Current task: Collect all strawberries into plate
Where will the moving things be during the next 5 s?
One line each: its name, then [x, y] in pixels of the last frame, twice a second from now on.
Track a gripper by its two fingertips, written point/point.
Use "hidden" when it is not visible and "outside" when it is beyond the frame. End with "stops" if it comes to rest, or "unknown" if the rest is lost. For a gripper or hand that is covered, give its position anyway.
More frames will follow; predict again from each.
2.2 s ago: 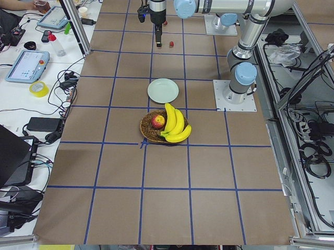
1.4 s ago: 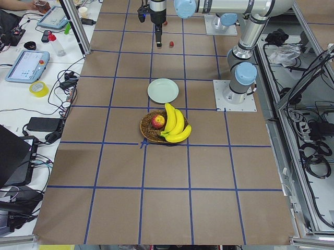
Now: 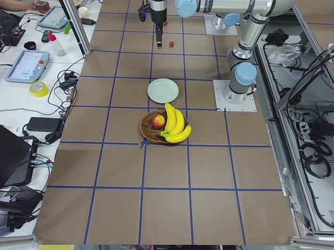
robot's right gripper: [152, 12]/[151, 6] [152, 33]/[153, 26] [156, 45]/[157, 38] [157, 47]/[159, 42] [160, 48]/[161, 44] [159, 47]/[160, 44] [160, 51]/[160, 48] [166, 65]/[166, 62] [166, 67]/[166, 63] [164, 57]/[164, 50] [159, 41]/[162, 34]

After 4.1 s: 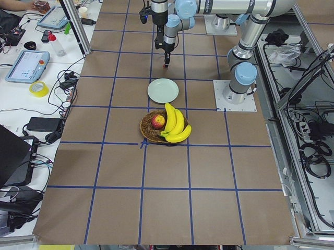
red strawberry: hidden hidden hidden [171, 44] [171, 44] [172, 44] [172, 44] [172, 44] [172, 45] [171, 51] [170, 57]
robot's right gripper: [166, 67]/[166, 63] [163, 55]/[163, 47] [160, 40]/[163, 33] [164, 42]/[168, 36] [166, 46]/[171, 40] [168, 47]/[171, 42] [169, 47]/[171, 43] [170, 47]/[172, 44] [170, 47]/[171, 44] [168, 51]/[168, 48] [168, 61]/[168, 59]

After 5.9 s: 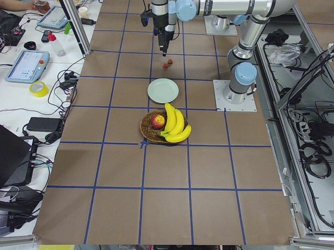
robot's right gripper: [164, 57]/[166, 50] [157, 35]/[158, 29] [158, 20]/[159, 13] [164, 24]/[164, 18] [166, 26]/[166, 20] [167, 27]/[167, 22] [166, 26]/[166, 24] [162, 29]/[161, 26] [161, 42]/[162, 40] [162, 57]/[163, 54] [163, 59]/[164, 57]

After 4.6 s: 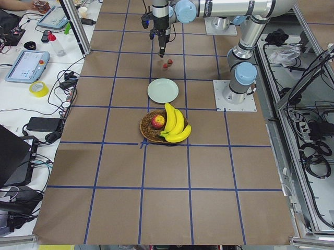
red strawberry: [165, 66] [165, 66] [165, 66] [165, 66] [165, 66] [165, 66] [165, 66] [165, 66] [165, 67] [159, 72] [154, 78]
robot's left gripper: [163, 53]/[163, 44] [162, 53]/[162, 44] [161, 54]/[161, 45] [156, 59]/[156, 49] [160, 62]/[158, 51] [164, 66]/[161, 56] [167, 70]/[164, 62] [167, 71]/[164, 64] [166, 69]/[164, 66] [155, 66]/[154, 63] [154, 81]/[153, 78]
robot's right gripper: [162, 58]/[163, 56] [163, 59]/[164, 56] [163, 53]/[164, 45] [157, 25]/[157, 18] [151, 2]/outside outside outside outside stops

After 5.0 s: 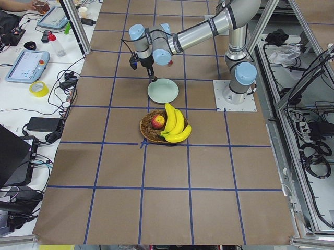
red strawberry: [154, 79] [159, 90] [165, 96] [168, 97] [170, 96] stops
red strawberry: [170, 62] hidden hidden hidden hidden [170, 62] [170, 62] [169, 64] [164, 73] [159, 81] [160, 88]
robot's left gripper: [155, 82]/[154, 79] [160, 94]/[159, 91] [159, 95]/[157, 87] [154, 78]/[153, 67] [161, 63]/[159, 53] [167, 64]/[167, 55] [169, 66]/[170, 57] [168, 63]/[169, 60] [158, 66]/[158, 63] [156, 83]/[156, 79] [159, 90]/[159, 84]

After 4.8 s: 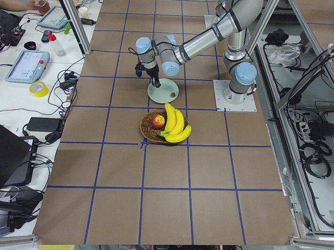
red strawberry: [157, 85] [162, 92] [168, 99] stops
red strawberry: hidden hidden hidden hidden hidden hidden hidden hidden [150, 71] [154, 78] [157, 83]
robot's left gripper: [158, 88]/[158, 84] [157, 88]/[157, 78] [156, 71]/[155, 60] [160, 58]/[158, 48] [165, 59]/[161, 50] [167, 61]/[163, 52] [167, 59]/[165, 54] [162, 57]/[160, 53] [151, 66]/[149, 62] [153, 82]/[152, 78] [159, 88]/[157, 81]

